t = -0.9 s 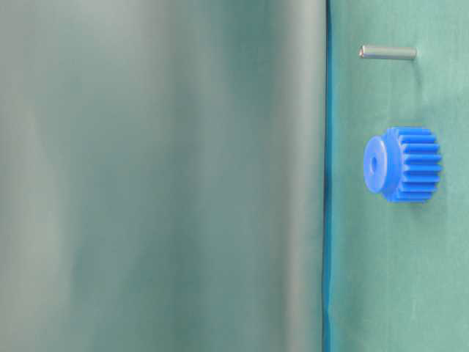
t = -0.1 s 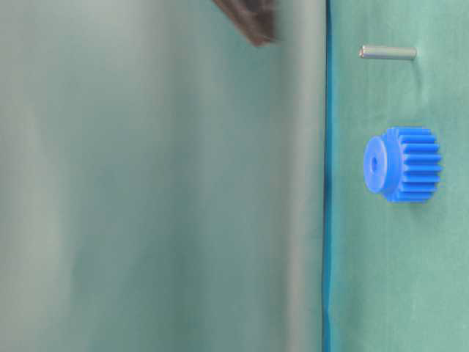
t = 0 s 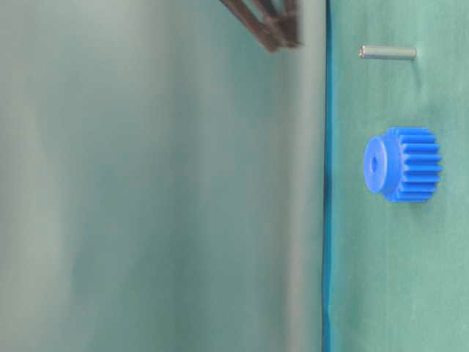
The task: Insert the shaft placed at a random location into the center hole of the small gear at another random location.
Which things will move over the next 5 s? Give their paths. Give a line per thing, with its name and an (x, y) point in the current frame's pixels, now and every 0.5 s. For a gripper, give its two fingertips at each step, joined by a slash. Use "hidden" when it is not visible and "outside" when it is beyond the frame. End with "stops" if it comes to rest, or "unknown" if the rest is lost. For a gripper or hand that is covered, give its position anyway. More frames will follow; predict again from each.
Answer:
silver metal shaft: (388, 53) (388, 53) (388, 54) (326, 60) (313, 95) (306, 161) (330, 164) (356, 164) (377, 165) hidden (394, 165)
black robot gripper: (295, 46)/(273, 51) (378, 62)/(353, 59) (372, 63)/(364, 62) (309, 67)/(303, 67) (293, 103)/(288, 102) (287, 171)/(282, 169) (312, 175)/(307, 173) (337, 176)/(333, 174) (361, 177)/(356, 175) (368, 178)/(362, 175) (357, 182)/(338, 171)

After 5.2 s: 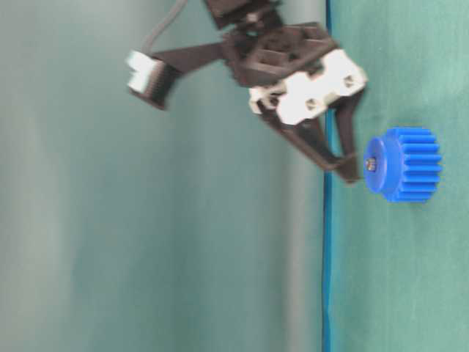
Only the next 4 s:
black robot gripper: (353, 183)/(329, 169) (278, 140)/(268, 138) (263, 69)/(250, 72) (252, 25)/(238, 34) (250, 16)/(236, 26) stops

